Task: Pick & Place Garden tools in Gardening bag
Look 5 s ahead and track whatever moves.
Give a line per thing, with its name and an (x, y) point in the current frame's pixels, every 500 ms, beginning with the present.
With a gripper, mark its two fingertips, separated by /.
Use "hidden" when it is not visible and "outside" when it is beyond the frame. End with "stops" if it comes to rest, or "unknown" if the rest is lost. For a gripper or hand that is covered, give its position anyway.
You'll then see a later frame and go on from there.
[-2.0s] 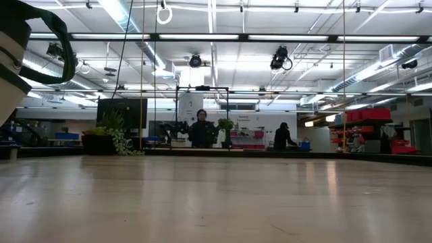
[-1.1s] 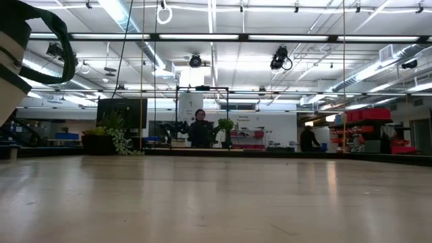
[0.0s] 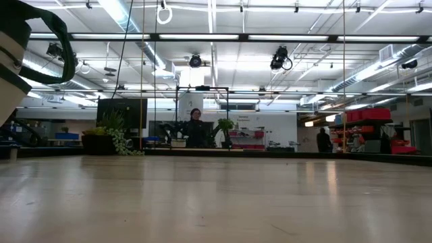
robot's left gripper: outside outside outside outside outside outside outside outside (100, 2)/(100, 1) (105, 33)/(105, 33) (104, 34)/(104, 34)
robot's right gripper: outside outside outside outside outside outside outside outside (324, 16)/(324, 16) (324, 33)/(324, 33) (325, 33)/(324, 34)

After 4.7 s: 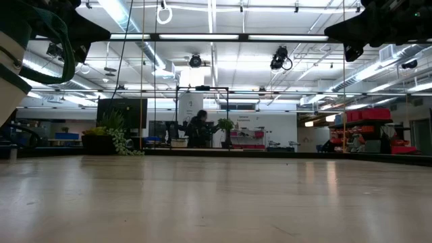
robot's left gripper: (105, 34)/(104, 34) (102, 32)/(102, 32) (104, 42)/(103, 42) (99, 53)/(99, 53) (102, 49)/(102, 49) (102, 51)/(102, 51) (103, 50)/(101, 49) stops
robot's right gripper: (325, 33)/(324, 34) (325, 33)/(324, 34) (325, 33)/(324, 34) (325, 33)/(324, 34) (325, 33)/(324, 34) (325, 33)/(324, 34) (325, 33)/(324, 34) (325, 33)/(324, 34) (325, 33)/(324, 34) (325, 33)/(324, 34) (326, 9)/(325, 11)

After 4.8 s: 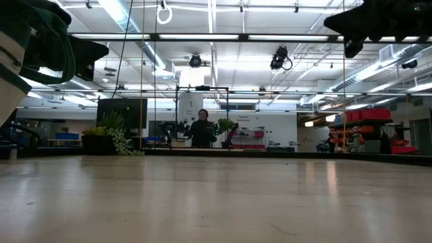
robot's right gripper: (324, 24)/(323, 26) (330, 4)/(329, 5) (334, 20)/(333, 21) (341, 22)/(340, 24) (345, 27)/(343, 28) (344, 34)/(343, 35) (342, 59)/(341, 60) stops

